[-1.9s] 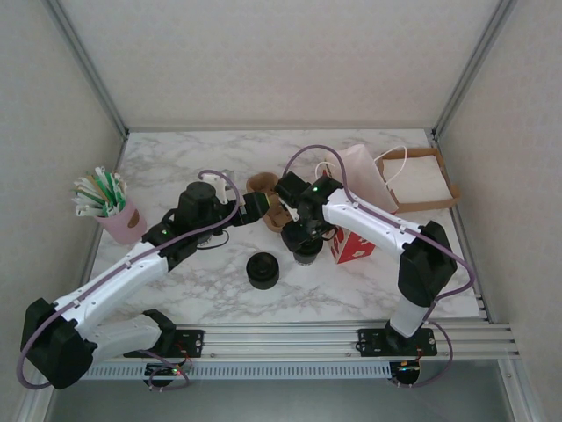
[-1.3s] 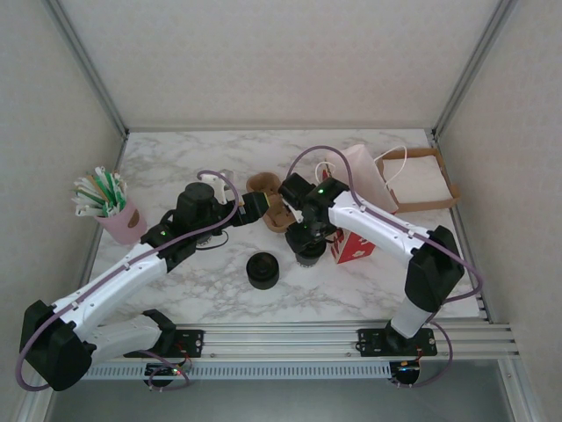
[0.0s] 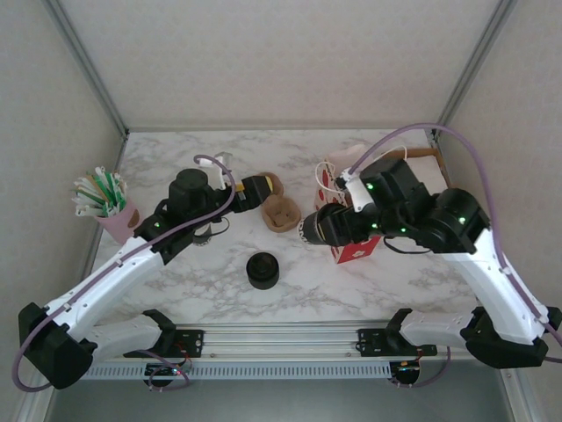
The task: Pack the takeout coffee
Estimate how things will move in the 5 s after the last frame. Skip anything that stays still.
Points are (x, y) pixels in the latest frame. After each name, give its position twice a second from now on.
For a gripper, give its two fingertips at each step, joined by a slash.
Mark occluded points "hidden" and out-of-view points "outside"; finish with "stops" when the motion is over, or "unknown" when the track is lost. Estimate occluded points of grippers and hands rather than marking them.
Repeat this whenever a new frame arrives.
black lidded coffee cup: (321, 226) (349, 207) (369, 194) (374, 189) (369, 192) (363, 195) (360, 199) (358, 203) stops
robot's left gripper: (246, 186)/(268, 181) (268, 178)/(290, 174) (302, 176)/(317, 174) (315, 176)/(319, 176) (317, 179)/(317, 179) stops
robot's right gripper: (326, 225)/(348, 214) (351, 211)/(377, 200) (372, 198)/(401, 189) (371, 181)/(401, 175) (361, 179)/(387, 175) (357, 191)/(382, 186) (352, 194)/(376, 189) (349, 203)/(372, 199) stops

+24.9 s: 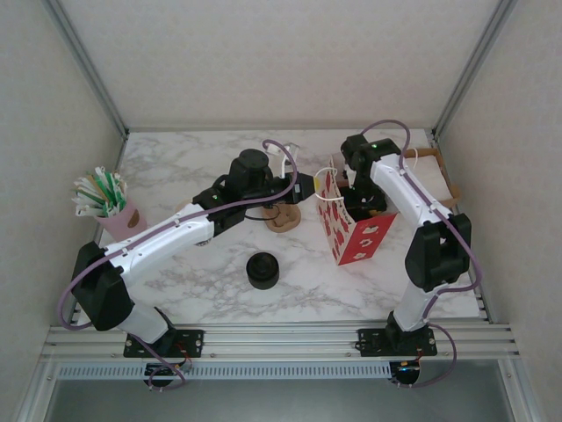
robot's left gripper: (318, 183)/(318, 183) (319, 183)/(319, 183) (319, 184)/(319, 184) (320, 182)/(320, 182) (319, 181)/(320, 181) (319, 181)/(322, 180) (318, 181)/(324, 181) (314, 180)/(326, 180) (310, 177)/(325, 177) (305, 173)/(321, 173) (296, 170)/(312, 171)
robot's right gripper: (344, 216)/(369, 213) (345, 215)/(373, 212) (348, 212)/(377, 208) (349, 207)/(379, 205) (351, 204)/(381, 201) (353, 200)/(383, 198) (356, 196)/(385, 195) (361, 194)/(390, 192) (367, 191)/(397, 190) (376, 198)/(407, 198) (381, 205)/(413, 205)

